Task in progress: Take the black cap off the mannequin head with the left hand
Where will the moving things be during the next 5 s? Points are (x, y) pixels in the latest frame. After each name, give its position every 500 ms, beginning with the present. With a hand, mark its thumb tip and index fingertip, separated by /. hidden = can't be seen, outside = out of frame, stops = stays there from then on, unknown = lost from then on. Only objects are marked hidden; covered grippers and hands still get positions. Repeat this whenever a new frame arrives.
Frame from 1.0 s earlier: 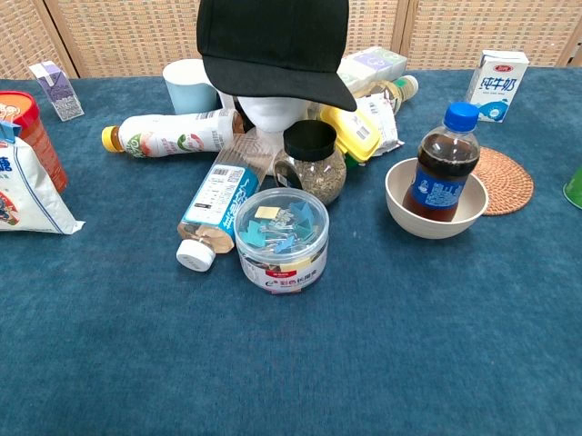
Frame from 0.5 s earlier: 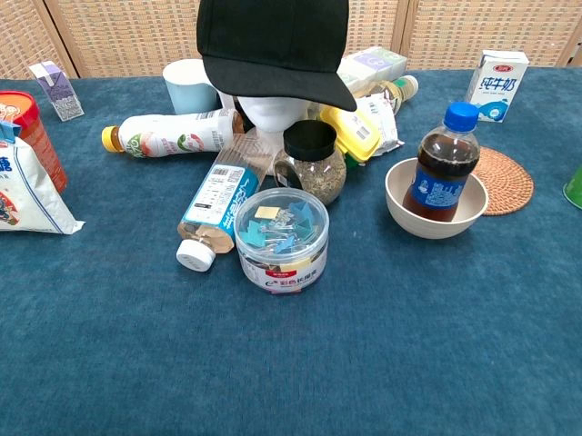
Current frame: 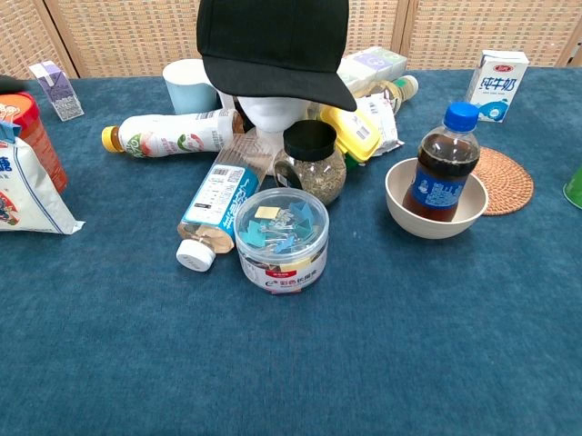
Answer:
black cap: (274, 47) (274, 47) (274, 47) (274, 47) (274, 45) (273, 34) (270, 17) (267, 2) hidden hidden (47, 32)
white mannequin head: (272, 80) (272, 80) (272, 80) (272, 80) (272, 80) (272, 79) (270, 76) (267, 70) (260, 72) stops
green container with yellow lid: (346, 134) (346, 134) (346, 134) (346, 134) (346, 134) (346, 134) (350, 138) (360, 147) (368, 154) stops
left robot hand: (27, 86)/(18, 0) (161, 113)/(199, 0) (246, 127)/(309, 7) (292, 121)/(357, 25) (298, 98)/(331, 51) (299, 75)/(304, 59) (301, 60)/(304, 45) outside outside outside outside

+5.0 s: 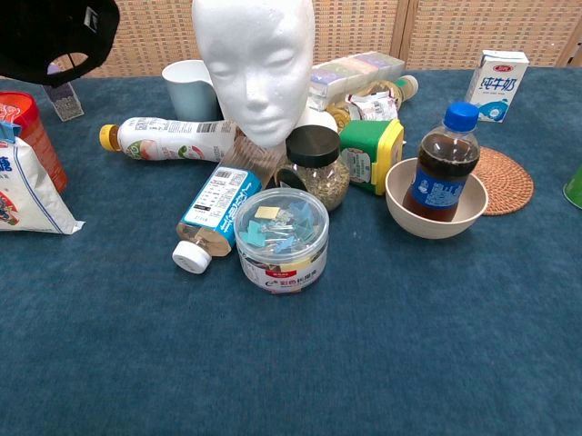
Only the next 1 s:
black cap: (47, 32) (111, 56) (93, 84)

